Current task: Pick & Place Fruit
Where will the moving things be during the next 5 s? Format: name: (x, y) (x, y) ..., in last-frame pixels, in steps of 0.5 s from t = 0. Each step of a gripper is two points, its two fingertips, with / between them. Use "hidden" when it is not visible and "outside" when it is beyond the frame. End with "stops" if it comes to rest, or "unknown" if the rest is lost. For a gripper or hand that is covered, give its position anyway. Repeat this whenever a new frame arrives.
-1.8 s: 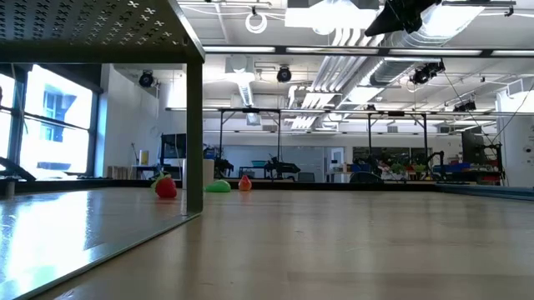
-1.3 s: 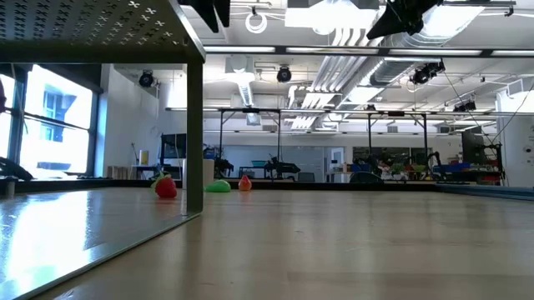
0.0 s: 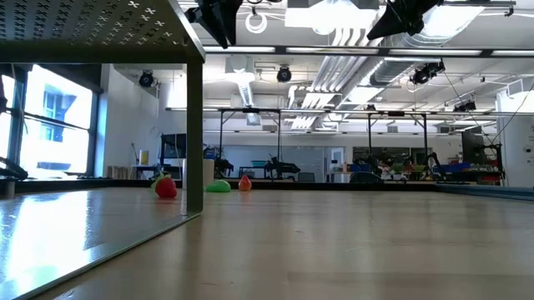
robot's left gripper: (225, 46)/(233, 42) (226, 49)/(233, 46) (223, 69)/(230, 67) (216, 75)/(231, 70) (214, 74)/(237, 67) (176, 104)/(203, 103) (178, 114)/(205, 111) (196, 119)/(222, 112) (165, 113)/(186, 116) (170, 119)/(199, 116) (208, 115)/(236, 103)
robot's right gripper: (368, 38)/(368, 38) (368, 38)/(368, 38) (368, 38)/(368, 38) (368, 38)/(368, 38) (368, 38)/(368, 38) (368, 38)/(368, 38) (360, 55)/(360, 55) stops

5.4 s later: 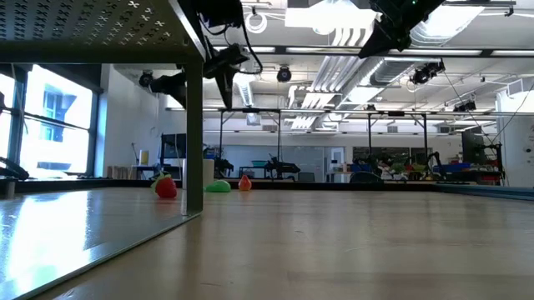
red toy strawberry: (165, 187) (165, 187) (165, 187) (165, 187) (164, 186) (163, 186) (161, 186) (160, 186) (160, 186) (172, 177) (204, 134)
robot's left gripper: (203, 117)/(232, 106) (174, 141)/(212, 136) (156, 162)/(197, 161) (148, 181)/(188, 181) (142, 192)/(183, 191) (145, 192)/(181, 191) (153, 192)/(177, 191) (156, 192)/(175, 191) (156, 192)/(174, 191) (162, 189)/(180, 188) (200, 149)/(216, 146)

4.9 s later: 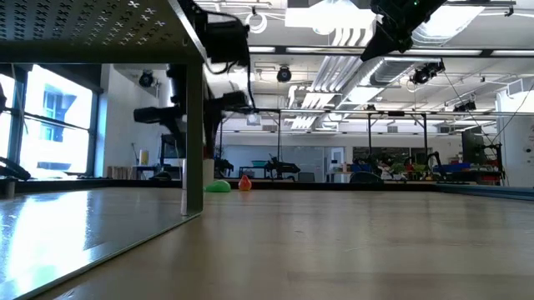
red toy strawberry: (199, 148) (224, 75) hidden hidden hidden hidden hidden hidden hidden hidden hidden
robot's left gripper: (194, 161)/(210, 158) (219, 89)/(233, 84) (200, 9)/outside outside outside outside outside outside outside (253, 39)/(264, 34) (243, 84)/(254, 82)

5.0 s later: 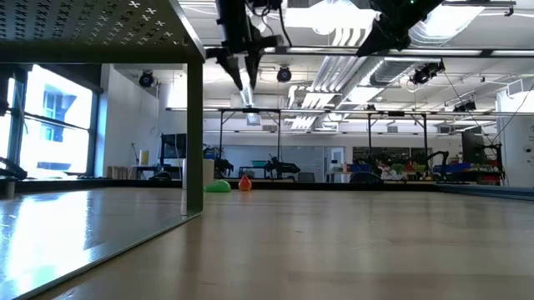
robot's left gripper: (243, 84)/(254, 82) (240, 114)/(251, 114) (234, 119)/(245, 119) (235, 120)/(246, 121) (242, 100)/(253, 100) (220, 110)/(224, 110) (198, 123)/(199, 123) (209, 119)/(210, 119) (215, 116)/(216, 116) stops

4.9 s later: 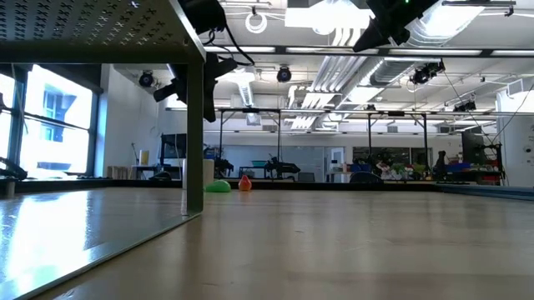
robot's left gripper: (215, 117)/(216, 116) (215, 116)/(216, 116) (215, 116)/(216, 116) (214, 117)/(217, 116) (208, 119)/(224, 114) (207, 120)/(228, 112) (218, 115)/(240, 104) (218, 139)/(243, 130) (213, 160)/(239, 157) (211, 165)/(238, 164) (216, 163)/(243, 161)

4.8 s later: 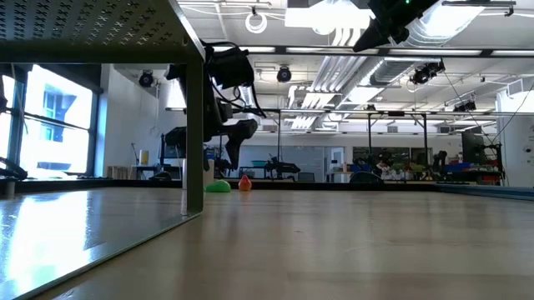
green toy fruit: (218, 187) (218, 187) (218, 187) (218, 187) (218, 187) (218, 187) (218, 187) (219, 187) (225, 187) (234, 187) (243, 187)
robot's left gripper: (211, 165)/(238, 164) (217, 163)/(243, 160) (216, 163)/(243, 160) (216, 163)/(243, 160) (215, 162)/(242, 159) (215, 162)/(242, 159) (211, 165)/(237, 163) (211, 168)/(238, 165) (221, 180)/(248, 175) (222, 181)/(248, 177) (233, 187)/(260, 179)

